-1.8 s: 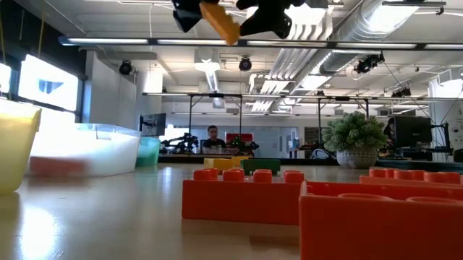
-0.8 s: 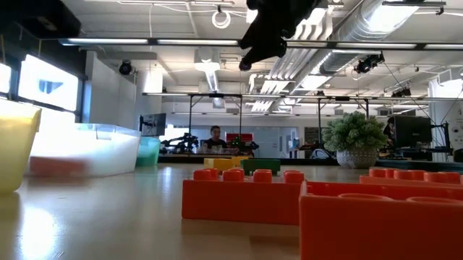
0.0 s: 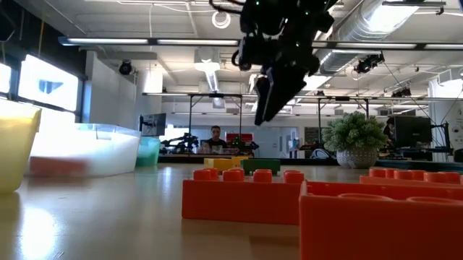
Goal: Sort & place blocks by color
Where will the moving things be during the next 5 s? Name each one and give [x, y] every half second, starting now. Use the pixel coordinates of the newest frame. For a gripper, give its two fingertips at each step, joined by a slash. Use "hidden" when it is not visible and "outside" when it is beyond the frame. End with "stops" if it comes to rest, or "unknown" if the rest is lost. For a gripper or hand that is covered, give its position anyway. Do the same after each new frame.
green toy brick: [260, 167] [260, 167] [260, 163] [260, 158] [249, 139] [229, 110] [210, 80] [204, 71] [202, 67] [200, 64] [200, 64]
robot's left gripper: outside outside outside [56, 70]/[36, 51] [128, 72]/[120, 64] [149, 85]/[148, 80] [169, 80]/[173, 74] [183, 66]/[189, 55] [190, 60]/[196, 47] [191, 62]/[198, 50] [193, 61]/[198, 53]
robot's right gripper: [266, 121]/[258, 125] [274, 163]/[265, 159] [273, 172]/[267, 169] [275, 170]/[271, 169] [254, 140]/[253, 141] [218, 96]/[221, 98] [210, 81]/[214, 82] [207, 77]/[210, 77] [205, 74]/[209, 74] [202, 71]/[206, 71] [201, 70]/[205, 69]

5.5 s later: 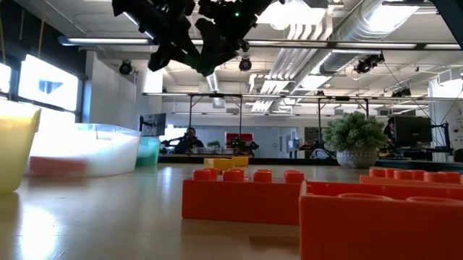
green toy brick: [199, 64] [176, 83] [152, 103] [129, 122] hidden hidden hidden hidden hidden hidden hidden
yellow toy brick: [218, 165] [218, 165] [218, 165] [218, 165] [218, 165] [218, 165] [218, 165] [201, 139] [181, 95] [173, 71] [168, 56]
robot's left gripper: [194, 62]/[196, 58] [165, 84]/[167, 82] [136, 93]/[139, 93] [131, 111]/[133, 111] [128, 115]/[133, 116] [123, 111]/[129, 112] [126, 96]/[132, 97] [137, 94]/[142, 89] [145, 81]/[152, 69] [150, 68]/[157, 51] [155, 66]/[163, 49]
robot's right gripper: [198, 69]/[207, 70] [195, 68]/[210, 73] [184, 81]/[202, 93] [190, 110]/[212, 120] [197, 128]/[221, 136] [204, 153]/[231, 158] [213, 175]/[231, 177] [202, 152]/[213, 154] [189, 103]/[196, 106] [181, 78]/[187, 80] [174, 68]/[180, 70]

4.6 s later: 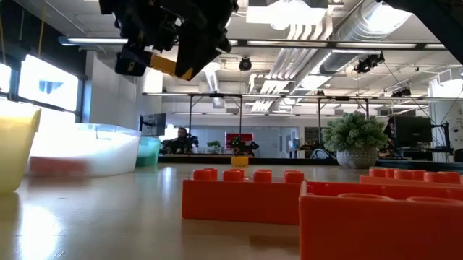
yellow toy brick: [171, 67] [167, 53] [166, 48] [158, 52] [74, 35] hidden hidden hidden hidden hidden hidden
robot's left gripper: [153, 67]/[160, 50] [155, 67]/[163, 50] [162, 61]/[166, 48] [160, 62]/[161, 56] [96, 56]/[96, 49] outside outside outside outside outside outside
robot's right gripper: [180, 77]/[185, 79] [174, 63]/[181, 66] [174, 60]/[181, 62] [176, 58]/[191, 68] [207, 45]/[223, 65] [228, 15]/[251, 46] [251, 2]/[290, 33] [327, 9]/[374, 39] [404, 82]/[450, 92] [451, 185]/outside outside

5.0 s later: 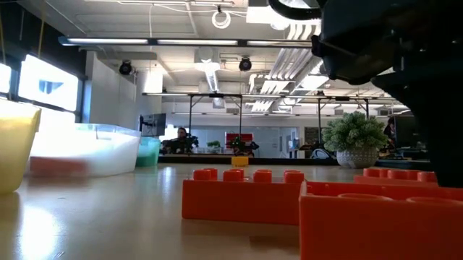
red toy brick: [409, 186] [332, 111] [239, 42] [208, 17] [201, 8] [184, 20] [164, 37] [133, 60] [85, 101] [63, 142] [61, 163]
robot's left gripper: outside [40, 50]/[14, 25] [96, 40]/[83, 7] [154, 34]/[156, 1] [183, 31]/outside [201, 26]/outside [198, 29]/[201, 19] [142, 70]/[143, 65] [87, 108]/[84, 108] [78, 122]/[74, 123] [78, 122]/[69, 123]
robot's right gripper: outside [381, 148]/[392, 148] [248, 49]/[259, 57] [233, 34]/[236, 38] [222, 32]/[225, 32] [214, 23]/[216, 23] [212, 29]/[216, 30] [208, 32]/[221, 39] [227, 34]/[248, 47] [283, 11]/[305, 29] [399, 16]/[408, 32]

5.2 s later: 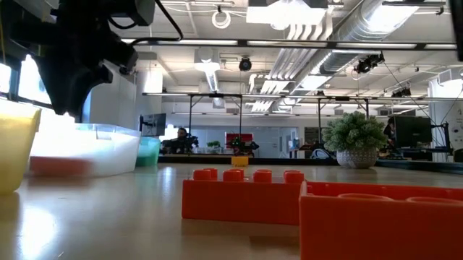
green toy brick: hidden hidden hidden hidden hidden hidden hidden [307, 35] [298, 50] [284, 73] [265, 82]
robot's left gripper: [83, 119]/[75, 119] [96, 108]/[89, 107] [95, 108]/[89, 107] [95, 100]/[92, 98] [136, 60]/[138, 52] [153, 51]/[155, 42] [186, 44]/[192, 31] [212, 34]/[220, 20] [224, 37]/[232, 21] [246, 64]/[255, 48] [246, 85]/[257, 71]
robot's right gripper: outside outside outside outside outside outside outside [339, 47]/[343, 61] [287, 54]/[291, 61] [283, 82]/[286, 85] [262, 95]/[265, 97]

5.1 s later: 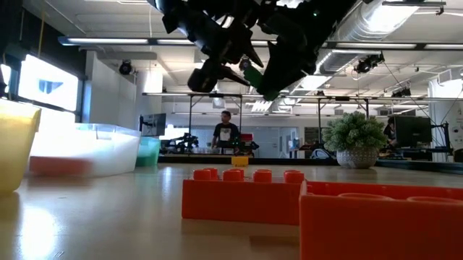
green toy brick: [261, 83] [255, 80] [239, 79] [184, 90] [148, 111] [127, 124] hidden hidden hidden hidden hidden
robot's left gripper: [247, 85]/[258, 70] [250, 81]/[256, 71] [237, 87]/[240, 81] [182, 85]/[185, 84] [136, 92]/[138, 92] [122, 119]/[124, 119] [121, 117]/[126, 119] [137, 89]/[144, 85] [133, 56]/[140, 45] [117, 41]/[122, 24] [113, 38]/[117, 19]
robot's right gripper: [261, 95]/[265, 97] [253, 83]/[258, 86] [249, 77]/[263, 92] [246, 64]/[266, 85] [249, 48]/[273, 73] [250, 47]/[273, 72] [255, 25]/[279, 60] outside/[261, 23] outside/[270, 34] [255, 97]/[255, 116] [266, 232]/[269, 210]

